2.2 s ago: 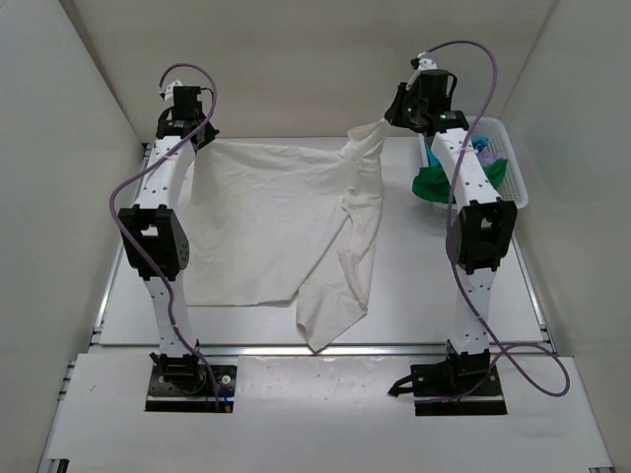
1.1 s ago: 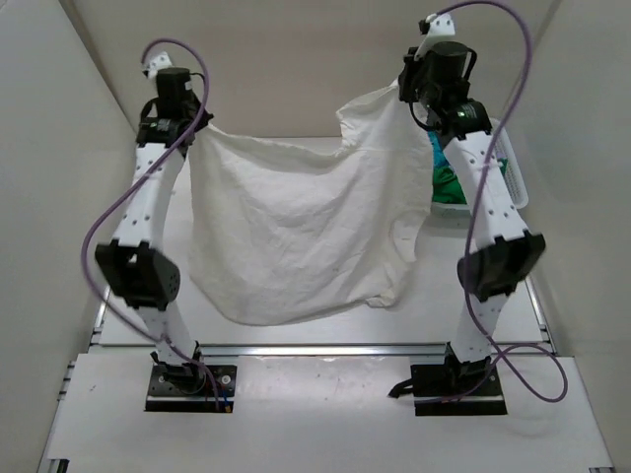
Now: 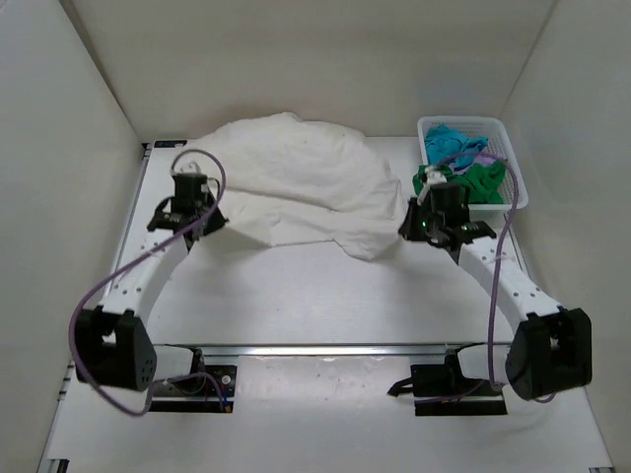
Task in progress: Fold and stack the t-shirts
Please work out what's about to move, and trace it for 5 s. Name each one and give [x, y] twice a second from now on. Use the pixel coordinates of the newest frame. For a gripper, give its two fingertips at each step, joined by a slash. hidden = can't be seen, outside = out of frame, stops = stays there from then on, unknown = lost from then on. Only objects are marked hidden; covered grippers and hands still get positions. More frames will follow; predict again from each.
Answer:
white t-shirt: [296, 184] [296, 235] [295, 237] [290, 232] [284, 227] [284, 227] [284, 227] [284, 227] [284, 227] [294, 229] [308, 234]
robot's left gripper: [219, 219]/[219, 219] [206, 268]/[206, 268] [194, 289]/[194, 289] [196, 289]/[196, 289] [192, 284]/[192, 284] [185, 281]/[185, 281] [166, 269]/[181, 257] [209, 284]/[223, 275] [224, 297]/[238, 287] [219, 295]/[235, 284] [219, 303]/[237, 293]
robot's right gripper: [400, 229]/[402, 229] [417, 281]/[420, 281] [424, 265]/[426, 265] [401, 200]/[404, 200] [374, 161]/[376, 161] [361, 161]/[370, 162] [412, 191]/[415, 192] [398, 232]/[409, 238] [399, 221]/[404, 227] [410, 234]/[411, 236] [430, 257]/[432, 259]

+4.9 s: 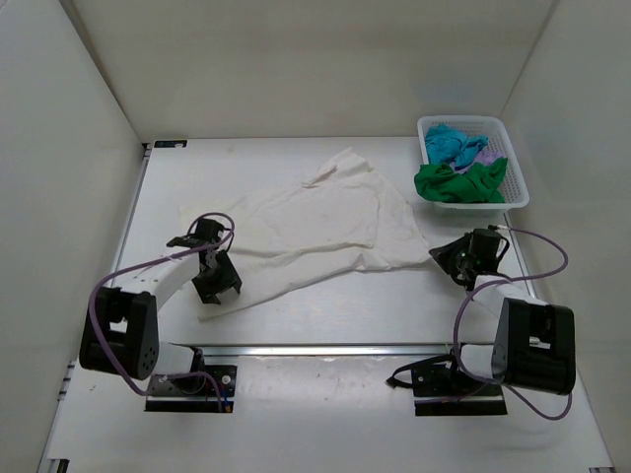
robot's left gripper: [219, 301]/[237, 291] [211, 287]/[230, 281] [209, 271]/[229, 265] [194, 293]/[203, 285] [199, 317]/[208, 304] [204, 309]/[205, 308] [188, 294]/[188, 294] [187, 289]/[187, 289] [188, 290]/[188, 290] [182, 296]/[190, 289] [192, 249]/[193, 248]
robot's right gripper: [432, 251]/[433, 253] [434, 266]/[436, 268] [434, 266]/[444, 275] [406, 252]/[416, 256] [388, 268]/[398, 271] [385, 267]/[395, 270] [391, 260]/[396, 262] [417, 276]/[428, 283] [419, 287]/[422, 290] [430, 284]/[435, 289] [434, 255]/[438, 258]

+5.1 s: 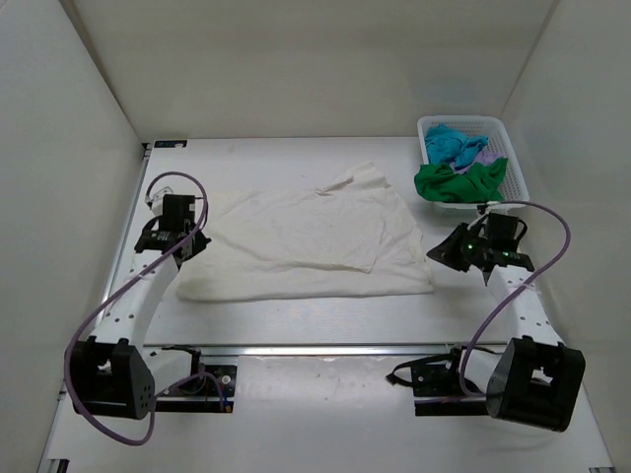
robot's left gripper: [197, 245]/[197, 245] [232, 252]/[232, 252] [243, 276]/[243, 276] [242, 283]/[242, 283] [243, 282]/[243, 282] [243, 279]/[243, 279] [247, 281]/[247, 281] [247, 282]/[247, 282] [245, 257]/[245, 257] [224, 221]/[229, 217] [213, 205]/[220, 199]
robot's right gripper: [428, 253]/[430, 254] [374, 260]/[380, 263] [366, 264]/[372, 267] [360, 239]/[362, 240] [340, 218]/[347, 221] [349, 235]/[360, 239] [336, 232]/[345, 235] [330, 233]/[333, 233] [318, 217]/[323, 218] [350, 158]/[355, 159] [343, 170]/[351, 172]

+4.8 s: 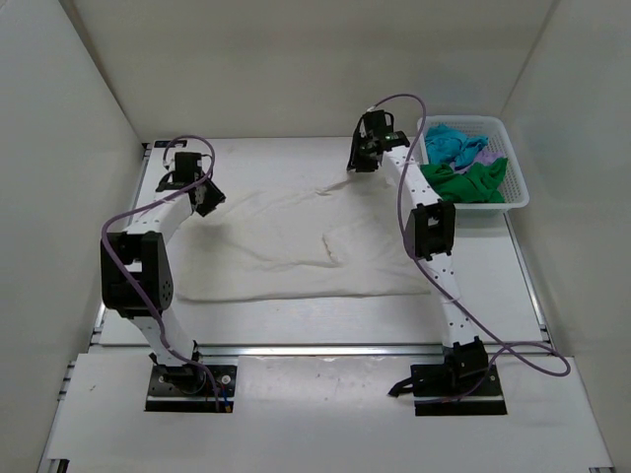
robot's left gripper: [215, 207]/[222, 201] [208, 204]/[215, 198] [209, 202]/[216, 196] [210, 201]/[217, 195] [220, 191]/[225, 186] [217, 192]/[222, 187] [202, 195]/[207, 189] [201, 196]/[206, 190] [201, 193]/[206, 188] [196, 195]/[205, 186] [196, 196]/[206, 186]
robot's right gripper: [348, 169]/[356, 171] [344, 175]/[353, 177] [346, 178]/[353, 180] [346, 177]/[348, 177] [326, 162]/[331, 163] [372, 154]/[375, 155] [385, 176]/[391, 177] [386, 182]/[394, 185] [383, 185]/[391, 187] [385, 186]/[387, 186] [377, 175]/[379, 175]

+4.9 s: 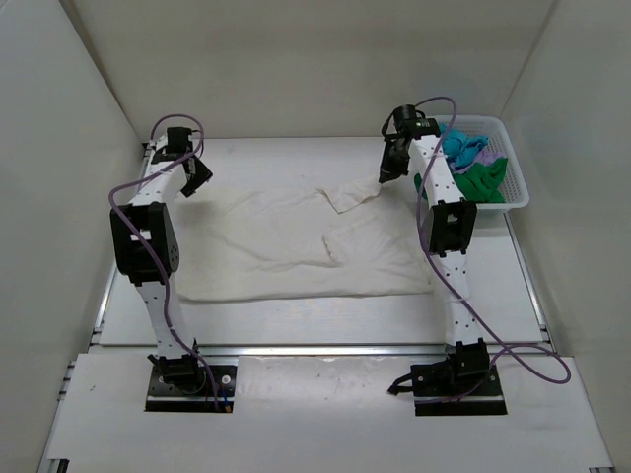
robot's left gripper: [194, 191]/[205, 182] [194, 205]/[202, 195] [198, 192]/[204, 180] [180, 216]/[189, 200] [184, 180]/[195, 165] [187, 198]/[199, 185] [196, 193]/[197, 192] [194, 197]/[198, 194] [196, 196]/[196, 196] [192, 210]/[192, 210] [188, 206]/[188, 206]
robot's right gripper: [380, 182]/[381, 182] [371, 166]/[373, 166] [367, 168]/[370, 169] [378, 165]/[380, 165] [364, 168]/[367, 169] [374, 166]/[376, 166] [379, 161]/[381, 161] [385, 158]/[387, 159] [387, 158]/[389, 158] [407, 153]/[409, 154] [399, 190]/[401, 191]

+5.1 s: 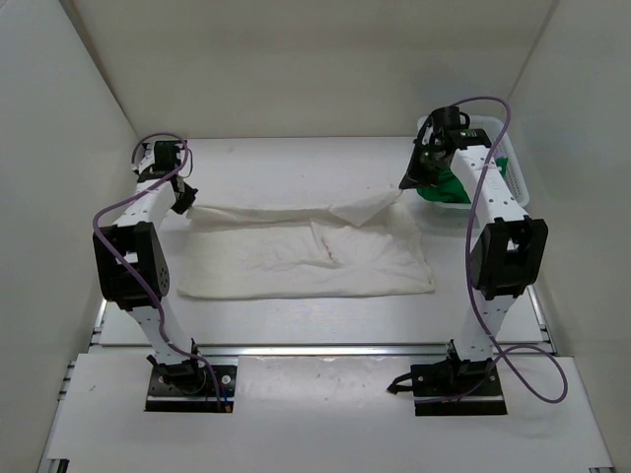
white t-shirt: [308, 250] [307, 252] [307, 256] [307, 260] stops
robot's left gripper: [188, 206]/[188, 206] [190, 209]/[190, 209] [188, 212]/[188, 212] [188, 226]/[188, 226] [188, 246]/[188, 246] [184, 243]/[198, 232] [265, 241]/[265, 241] [304, 266]/[305, 265] [313, 276]/[313, 275] [331, 280]/[334, 280] [352, 269]/[354, 268]
robot's right gripper: [400, 187]/[402, 187] [400, 204]/[402, 205] [403, 226]/[405, 227] [413, 248]/[415, 249] [420, 276]/[422, 277] [415, 280]/[423, 284] [372, 285]/[381, 285] [367, 282]/[381, 280] [367, 284]/[378, 282] [383, 257]/[386, 257] [384, 233]/[391, 234]

